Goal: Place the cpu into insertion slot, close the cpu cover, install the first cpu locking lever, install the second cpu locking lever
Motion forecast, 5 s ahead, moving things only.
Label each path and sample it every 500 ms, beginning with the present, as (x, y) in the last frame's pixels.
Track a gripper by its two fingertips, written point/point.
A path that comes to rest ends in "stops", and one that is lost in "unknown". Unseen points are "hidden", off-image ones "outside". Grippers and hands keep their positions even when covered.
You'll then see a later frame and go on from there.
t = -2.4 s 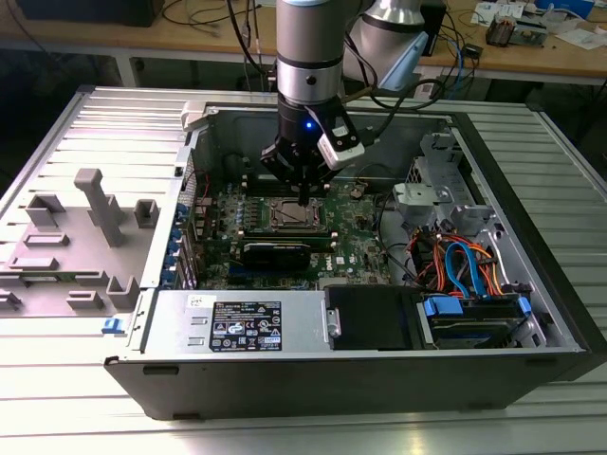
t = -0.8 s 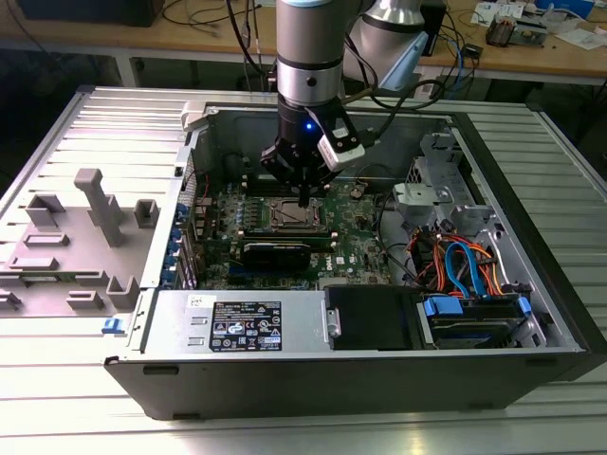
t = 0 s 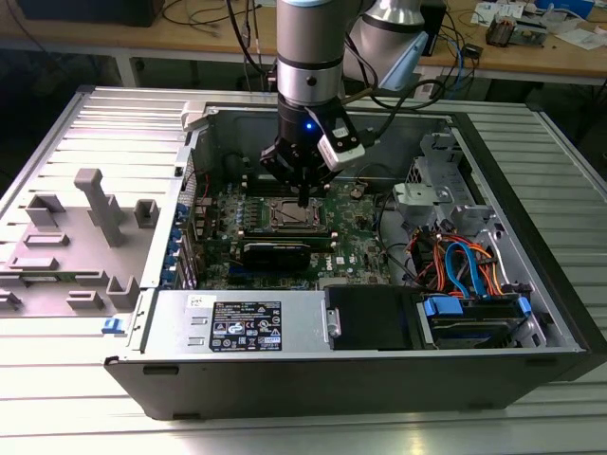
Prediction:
gripper: (304, 203)/(303, 203) (303, 203)/(303, 203) (304, 204)/(303, 204) (303, 205)/(303, 205) (301, 206)/(300, 206) (299, 211)/(298, 211) (293, 214)/(293, 214) (288, 218)/(287, 218) (286, 219)/(285, 219) (283, 222)/(282, 222) (281, 222)/(280, 222)

